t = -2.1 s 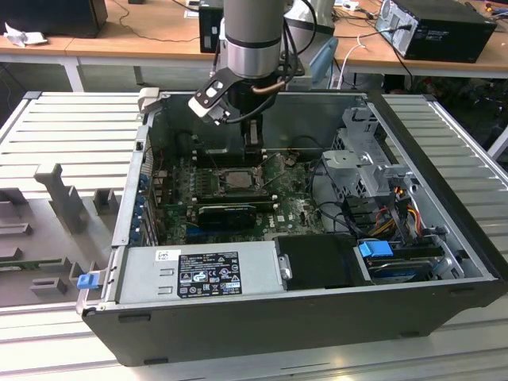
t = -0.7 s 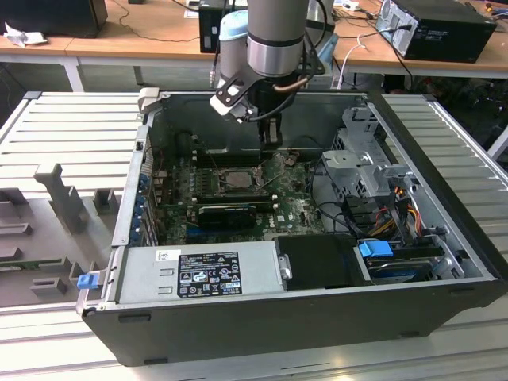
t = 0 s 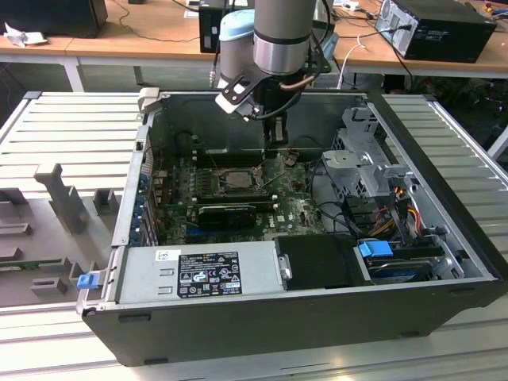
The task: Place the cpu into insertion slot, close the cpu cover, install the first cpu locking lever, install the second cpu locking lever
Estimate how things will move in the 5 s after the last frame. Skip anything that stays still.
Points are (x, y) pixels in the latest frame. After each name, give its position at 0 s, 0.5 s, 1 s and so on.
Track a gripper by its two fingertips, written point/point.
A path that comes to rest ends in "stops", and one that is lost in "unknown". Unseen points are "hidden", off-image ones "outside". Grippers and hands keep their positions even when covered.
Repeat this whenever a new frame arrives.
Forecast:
metal CPU socket cover: (271, 171) (271, 171) (271, 171) (271, 171) (271, 171) (271, 171) (271, 171) (270, 170) (268, 169) (265, 168) (262, 167)
gripper: (270, 158)/(270, 158) (277, 158)/(277, 157) (284, 157)/(284, 157) (288, 157)/(288, 157) (291, 157)/(291, 157) (292, 160)/(292, 159) (293, 165)/(293, 164) (287, 166)/(287, 166) (283, 166)/(283, 166) (278, 166)/(278, 166) (274, 166)/(274, 166)

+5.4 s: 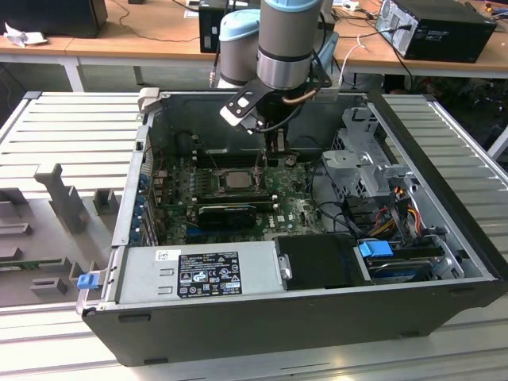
metal CPU socket cover: (260, 167) (259, 167) (257, 166) (250, 171) (239, 179) stops
gripper: (272, 166)/(272, 166) (270, 166)/(270, 166) (267, 166)/(267, 166) (265, 166)/(265, 166) (264, 166)/(264, 166) (263, 166)/(263, 166) (262, 167)/(262, 166) (261, 167)/(261, 166) (258, 168)/(258, 168) (249, 171)/(249, 171) (245, 172)/(245, 171)

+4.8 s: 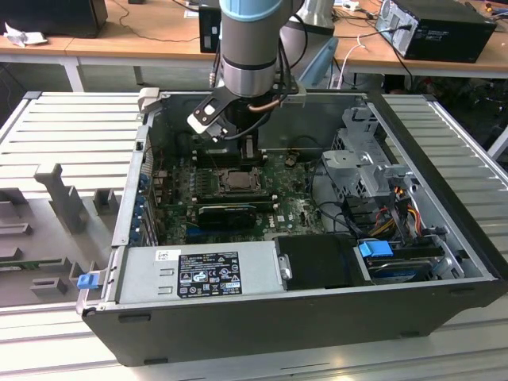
gripper: (246, 171)/(246, 171) (244, 172)/(244, 171) (244, 172)/(243, 171) (244, 171)/(244, 171) (244, 170)/(244, 170) (244, 168)/(244, 167) (245, 158)/(244, 158) stops

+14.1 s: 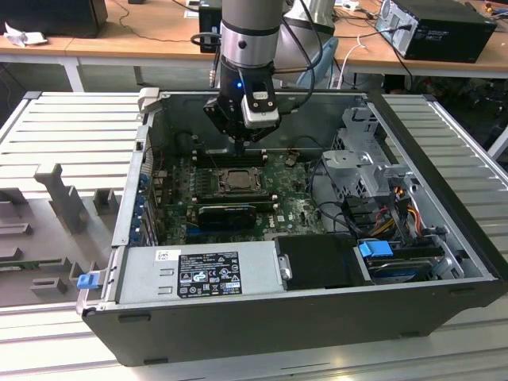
gripper: (239, 155)/(239, 155) (239, 155)/(239, 155) (239, 156)/(238, 156) (238, 156)/(238, 156) (242, 156)/(242, 156) (244, 156)/(244, 156) (244, 156)/(244, 156) (242, 156)/(242, 156) (229, 156)/(229, 156) (212, 157)/(212, 157) (205, 158)/(205, 158)

